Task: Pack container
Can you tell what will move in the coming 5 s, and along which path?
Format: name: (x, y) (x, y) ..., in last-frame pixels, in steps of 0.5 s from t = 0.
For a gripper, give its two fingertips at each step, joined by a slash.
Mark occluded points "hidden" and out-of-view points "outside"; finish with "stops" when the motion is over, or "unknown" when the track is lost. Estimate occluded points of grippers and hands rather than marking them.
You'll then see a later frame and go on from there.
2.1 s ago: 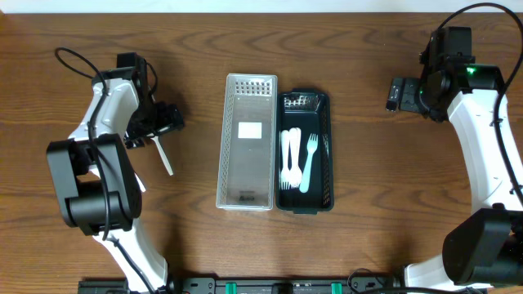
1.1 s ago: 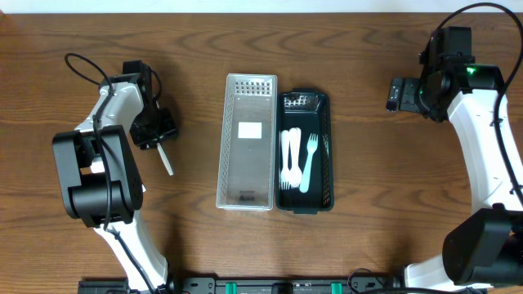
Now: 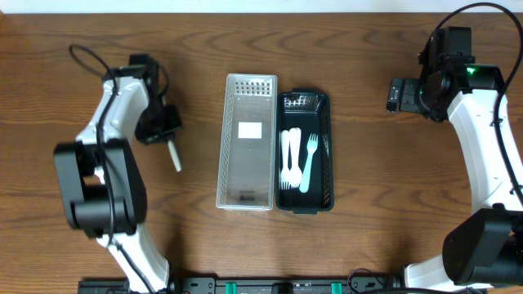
white plastic spoon: (170, 140) (238, 135) (250, 152) (261, 156) stops
white plastic spoon: hidden (126, 165) (126, 165) (126, 165) (126, 165) (126, 165) (126, 165) (128, 164) (130, 162) (145, 155) (224, 137)
robot's left gripper: (170, 139)/(170, 139) (244, 120)/(245, 120) (242, 141)/(258, 144) (152, 112)/(187, 106) (95, 162)/(127, 138) (119, 173)/(150, 152) (120, 174)/(150, 152) (124, 173)/(146, 157) (135, 166)/(136, 165) (144, 167)/(144, 166) (226, 128)/(227, 128)

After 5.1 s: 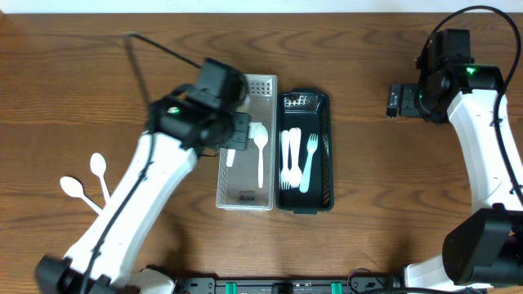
white plastic spoon: (235, 135) (248, 147) (244, 156) stops
white plastic spoon: (102, 183) (102, 183) (102, 183) (102, 183) (102, 183) (104, 182) (108, 181) (111, 179) (114, 179) (162, 144) (207, 146)
robot's left gripper: (235, 131)/(236, 131) (245, 151)/(254, 153) (202, 133)/(238, 141) (61, 160)/(102, 135) (98, 187)/(131, 166) (100, 189)/(131, 169) (107, 185)/(122, 175) (112, 182)/(117, 179) (115, 181)/(115, 180) (157, 139)/(158, 138) (243, 145)/(244, 145)

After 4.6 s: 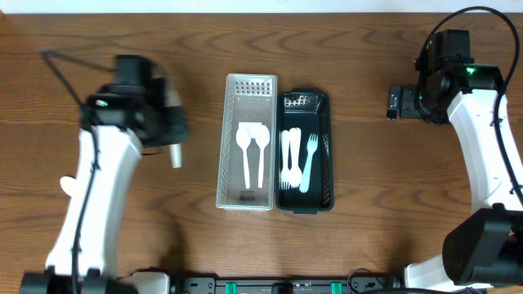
white plastic spoon: (174, 135) (215, 149) (247, 160) stops
white plastic spoon: (86, 199) (86, 199) (86, 199) (86, 199) (86, 199) (86, 199) (88, 197) (101, 184) (125, 162) hidden hidden
robot's left gripper: (178, 130)/(179, 130) (250, 148)/(250, 148) (231, 155)/(248, 159) (109, 125)/(137, 115) (55, 203)/(76, 175) (81, 216)/(99, 190) (84, 214)/(99, 194) (92, 204)/(93, 203) (121, 161)/(122, 160) (222, 136)/(223, 136) (241, 162)/(242, 162)

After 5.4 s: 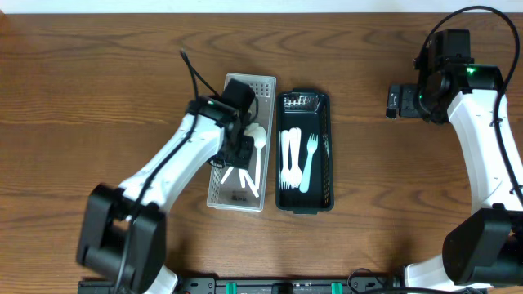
robot's left gripper: (225, 159)/(245, 164) (152, 103)/(197, 103) (154, 136)/(194, 133) (174, 151)/(213, 149) (184, 155)/(222, 154) (167, 110)/(208, 113) (140, 67)/(185, 74) (127, 73)/(177, 81) (138, 151)/(188, 160) (137, 157)/(186, 165) (137, 157)/(186, 165)
robot's right gripper: (392, 106)/(435, 111) (378, 69)/(421, 71) (340, 113)/(379, 111) (333, 125)/(369, 122) (331, 126)/(367, 122) (344, 87)/(383, 83) (396, 26)/(441, 36) (436, 39)/(486, 55) (404, 147)/(452, 156) (400, 174)/(448, 182) (402, 178)/(450, 186)

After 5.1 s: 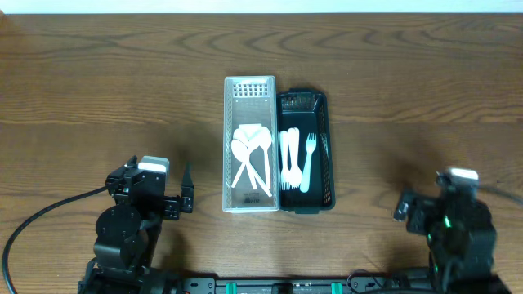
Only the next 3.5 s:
robot's left gripper: (137, 157)/(186, 165) (137, 157)/(187, 165) (137, 157)/(187, 165) (137, 157)/(187, 165) (138, 157)/(187, 166) (131, 181)/(180, 184) (132, 169)/(175, 164) (132, 169)/(175, 164)
robot's right gripper: (406, 180)/(455, 189) (408, 166)/(456, 172) (379, 164)/(424, 163) (375, 165)/(419, 162) stops

